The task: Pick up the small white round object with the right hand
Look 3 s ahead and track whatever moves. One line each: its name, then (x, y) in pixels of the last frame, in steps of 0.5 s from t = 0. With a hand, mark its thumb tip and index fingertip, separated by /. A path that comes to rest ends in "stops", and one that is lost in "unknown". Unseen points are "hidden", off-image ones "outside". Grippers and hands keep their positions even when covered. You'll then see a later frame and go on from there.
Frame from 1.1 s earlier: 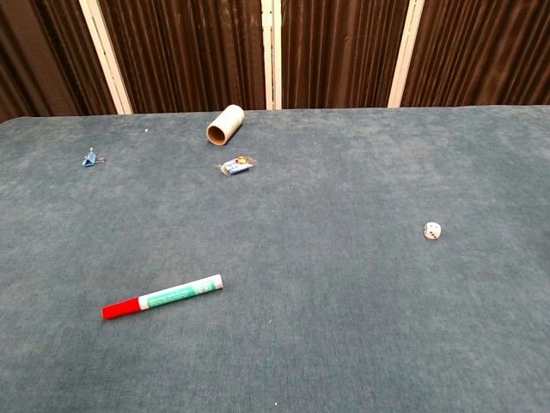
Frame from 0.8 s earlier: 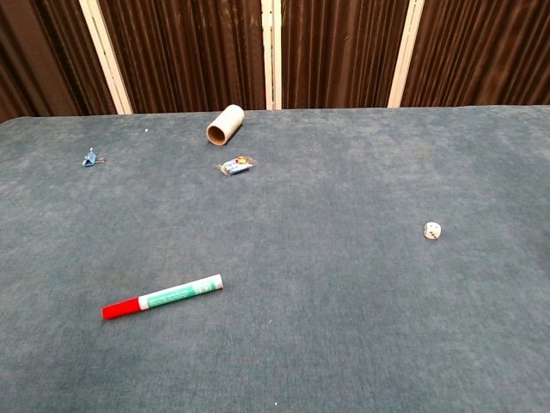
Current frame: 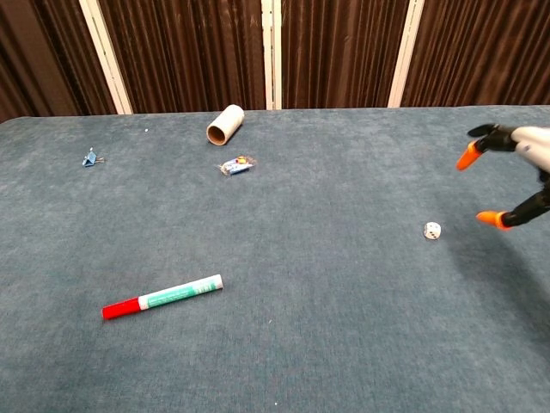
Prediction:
small white die: (432, 231) (432, 231) (432, 231) (430, 230) (426, 220) (427, 231) hidden
robot hand with orange fingertips: (478, 216)/(458, 168) (461, 231)/(449, 198) (440, 237)/(432, 213) (432, 233)/(427, 223) (438, 212)/(430, 194) (475, 176)/(455, 128) outside

